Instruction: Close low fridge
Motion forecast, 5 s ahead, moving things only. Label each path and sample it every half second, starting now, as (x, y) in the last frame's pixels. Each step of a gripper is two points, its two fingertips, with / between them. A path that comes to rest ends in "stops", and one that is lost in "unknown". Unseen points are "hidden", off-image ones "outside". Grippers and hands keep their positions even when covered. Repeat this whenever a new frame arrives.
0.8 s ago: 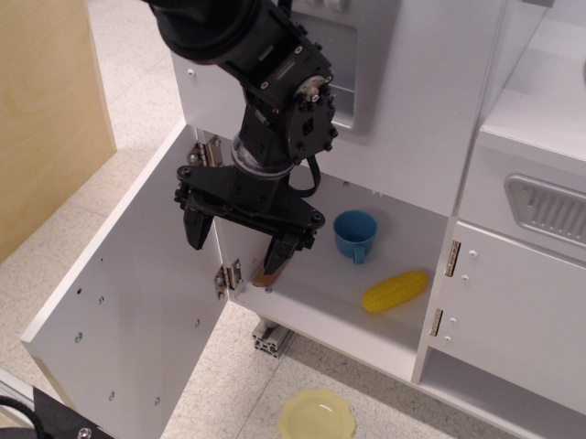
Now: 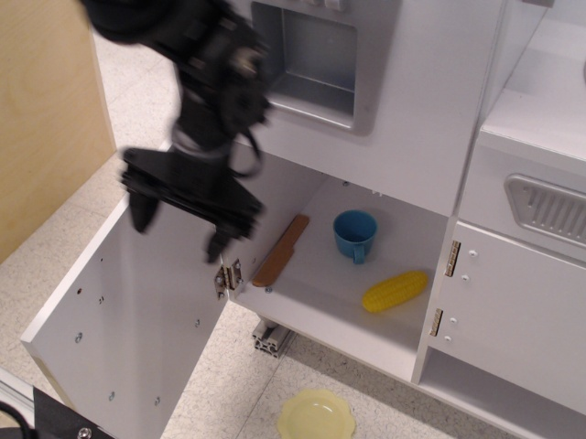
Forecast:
white fridge door with gray handle: (137, 306) (153, 314) (168, 322) (183, 330) (231, 316) (254, 309) (256, 308) (258, 307) (273, 297) (304, 274) (319, 261)
black robot gripper: (140, 232)/(211, 262) (143, 239)/(212, 266) (145, 247)/(213, 269) (148, 254)/(214, 272) (195, 250)/(263, 265) (207, 244)/(278, 259) (192, 261)/(260, 276) (177, 284)/(242, 298) (190, 298)/(253, 311) (237, 289)/(299, 300) (258, 275)/(319, 284)

